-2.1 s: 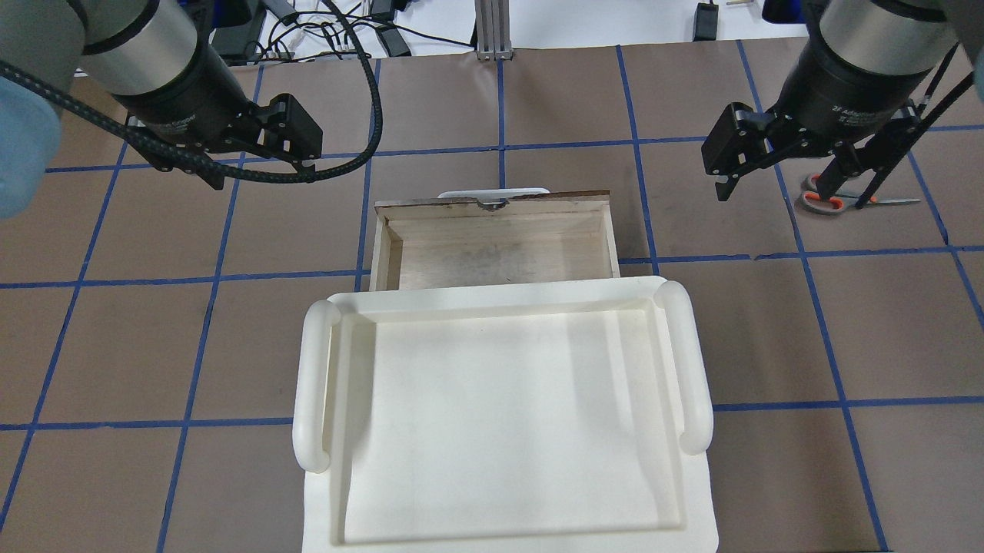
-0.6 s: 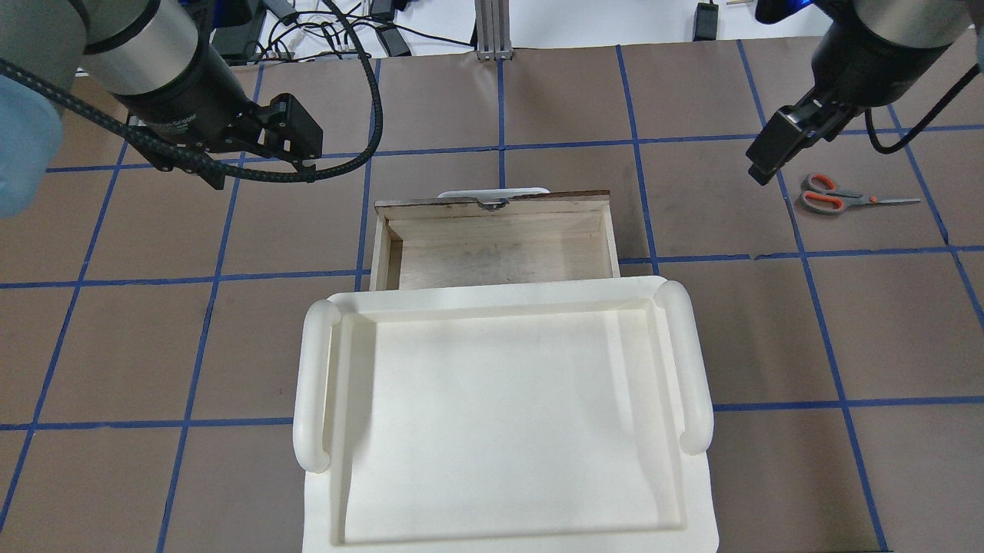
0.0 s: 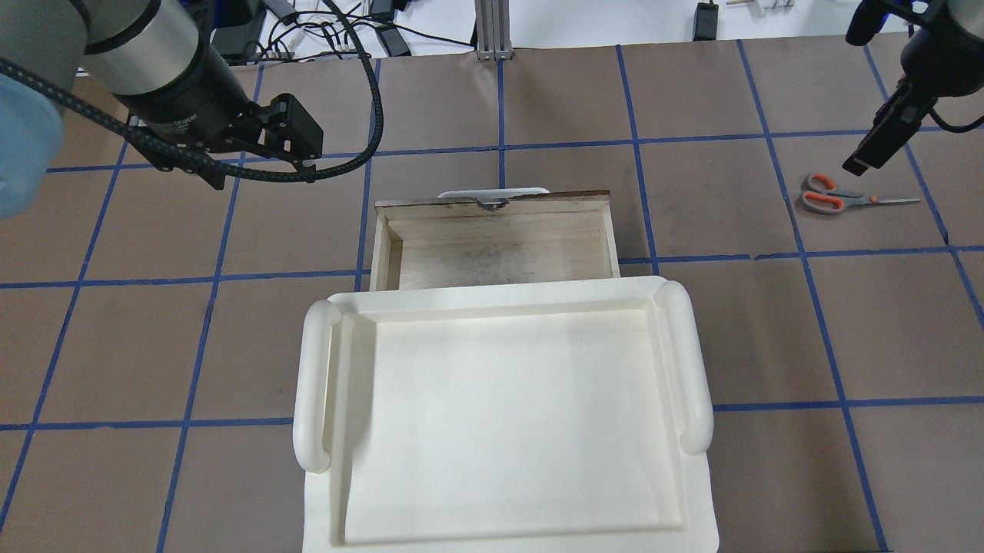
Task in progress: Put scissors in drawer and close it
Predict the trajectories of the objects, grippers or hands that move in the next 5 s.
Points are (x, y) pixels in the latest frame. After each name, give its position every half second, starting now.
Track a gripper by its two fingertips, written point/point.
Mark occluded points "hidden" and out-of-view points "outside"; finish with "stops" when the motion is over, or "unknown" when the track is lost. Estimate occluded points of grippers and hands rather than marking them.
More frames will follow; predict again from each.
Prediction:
orange and gray scissors: (849, 197) (849, 197) (849, 197) (849, 197) (849, 197) (849, 197) (849, 197) (849, 197) (849, 195) (850, 193) (858, 176)
robot's right gripper: (852, 168)/(884, 120) (886, 169)/(900, 119) (888, 182)/(895, 134) (888, 198)/(890, 151) (881, 204)/(881, 160) (875, 207)/(874, 166) (871, 209)/(869, 172) (870, 209)/(868, 175) (867, 213)/(864, 179) (865, 206)/(863, 191) (877, 192)/(875, 178)

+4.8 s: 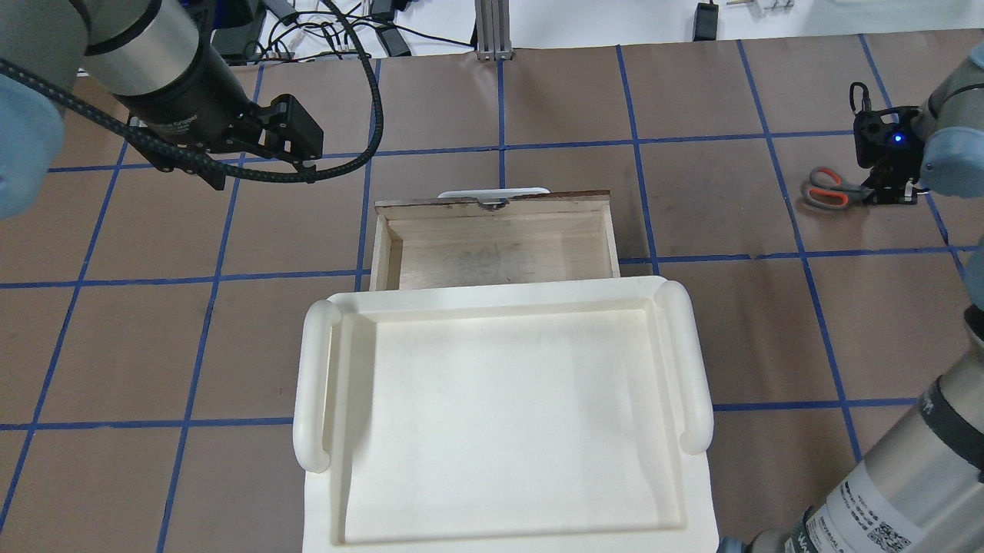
orange and gray scissors: (853, 190) (867, 147) (837, 121) (783, 107) (694, 114) (606, 144) (543, 174) (510, 196) (499, 215) (497, 231) (498, 247)
robot's right gripper: (871, 201)/(869, 188) (887, 160)/(886, 144) (854, 132)/(853, 115) (801, 123)/(801, 104) (715, 131)/(716, 111) (626, 160)/(627, 141) (564, 189)/(563, 169) (527, 206)/(525, 187) (523, 224)/(522, 206) (520, 241)/(519, 223) (523, 254)/(522, 237)

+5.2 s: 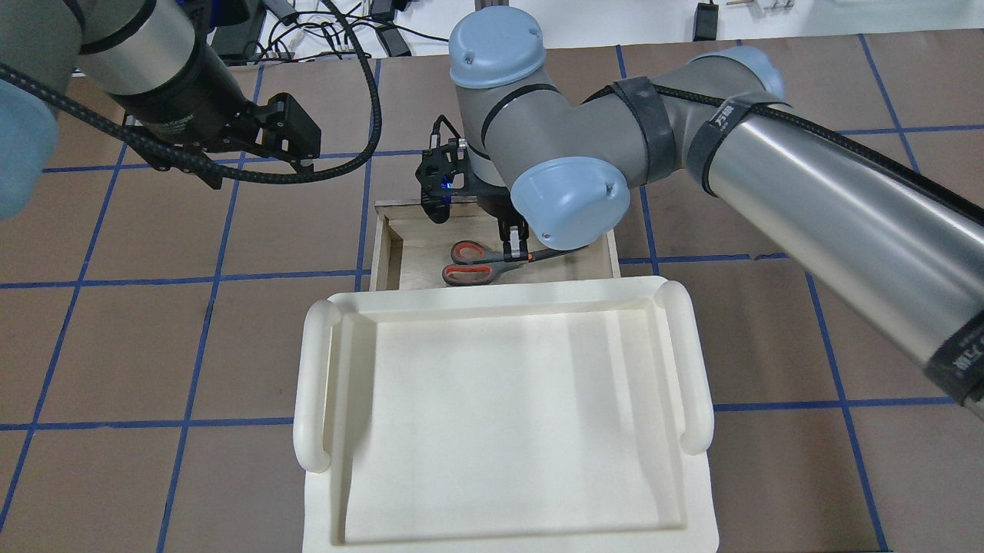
orange and gray scissors: (501, 261) (503, 263) (503, 263) (503, 263) (503, 263) (503, 263) (503, 263) (503, 263) (503, 263) (502, 271) (501, 283)
wooden drawer with white handle: (494, 250) (494, 250) (494, 250) (494, 250) (494, 250) (494, 250) (494, 250) (494, 250) (494, 250) (494, 261) (495, 293)
robot's left gripper: (223, 182)/(307, 174) (222, 179)/(306, 171) (232, 177)/(313, 170) (294, 198)/(366, 165) (395, 218)/(448, 173) (405, 197)/(464, 161) (411, 157)/(473, 138) (425, 153)/(483, 145) (449, 179)/(505, 174) (453, 202)/(509, 197) (456, 229)/(515, 226)
robot's right gripper: (518, 262)/(516, 242) (512, 261)/(513, 205) (544, 201)/(571, 147) (603, 155)/(663, 120) (670, 146)/(747, 136) (703, 153)/(786, 153) (706, 158)/(790, 158) stops

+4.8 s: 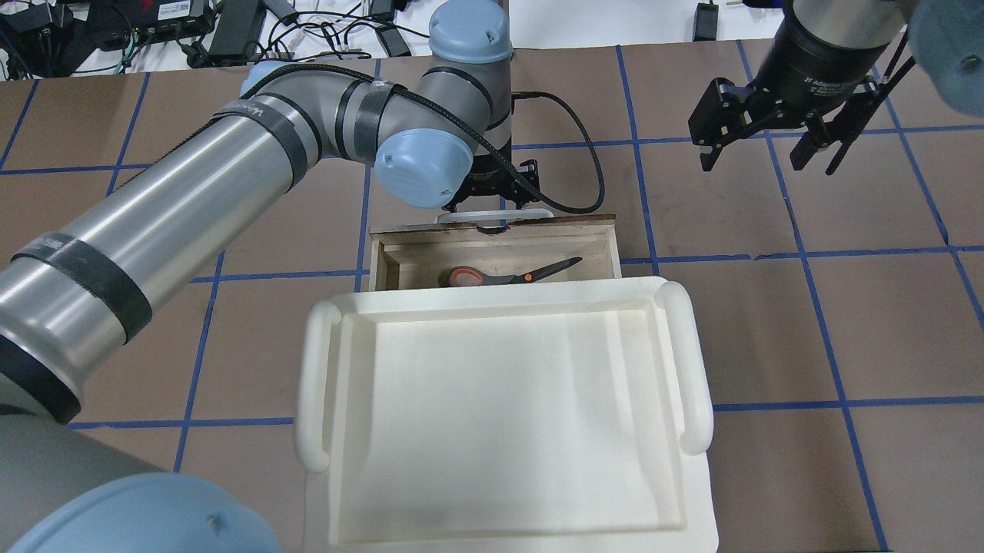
wooden drawer with white handle: (495, 276) (495, 327) hidden hidden hidden hidden hidden hidden hidden hidden hidden
robot's left gripper: (456, 217)/(515, 213) (453, 268)/(514, 267) (442, 303)/(506, 305) (441, 287)/(505, 288) (425, 207)/(497, 207) (340, 225)/(423, 221) (252, 233)/(337, 226) (221, 207)/(307, 198) stops

